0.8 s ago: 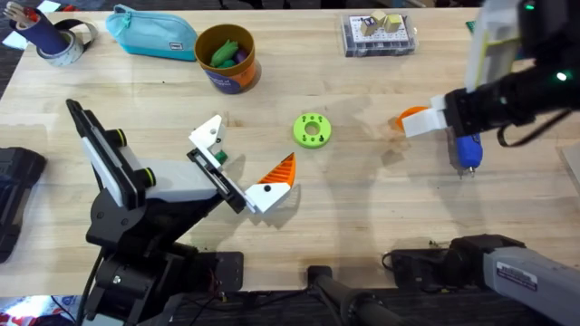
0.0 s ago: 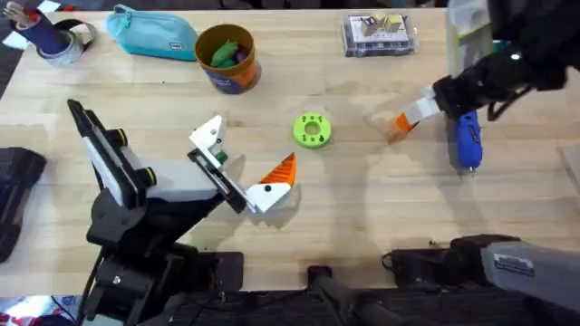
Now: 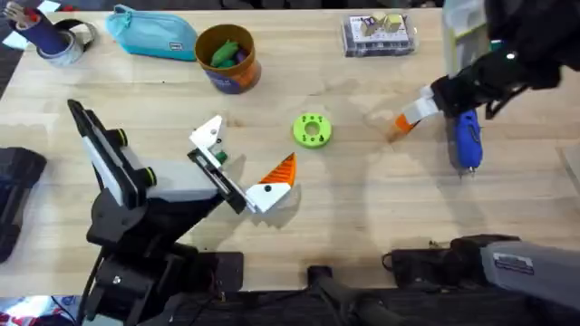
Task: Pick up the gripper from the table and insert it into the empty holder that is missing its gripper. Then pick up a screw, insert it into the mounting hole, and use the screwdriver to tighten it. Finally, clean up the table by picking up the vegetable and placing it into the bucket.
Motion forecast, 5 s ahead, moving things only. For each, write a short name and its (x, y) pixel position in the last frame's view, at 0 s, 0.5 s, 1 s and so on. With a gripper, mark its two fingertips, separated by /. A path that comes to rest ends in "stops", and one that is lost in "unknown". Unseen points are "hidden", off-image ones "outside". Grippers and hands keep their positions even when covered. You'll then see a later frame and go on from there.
orange ribbed gripper finger: (401, 127) (403, 125) (403, 120) (385, 106) (309, 110) (276, 121) (249, 131) (240, 132) (229, 132) (225, 133) (224, 133)
robot's right gripper: (413, 115)/(448, 99) (413, 122)/(429, 112) (417, 112)/(417, 112) (404, 98)/(404, 98) (325, 109)/(325, 109) (286, 129)/(286, 129) (268, 129)/(268, 129) (262, 128)/(262, 128) (247, 128)/(247, 128) (239, 129)/(239, 129) (236, 127)/(236, 127)

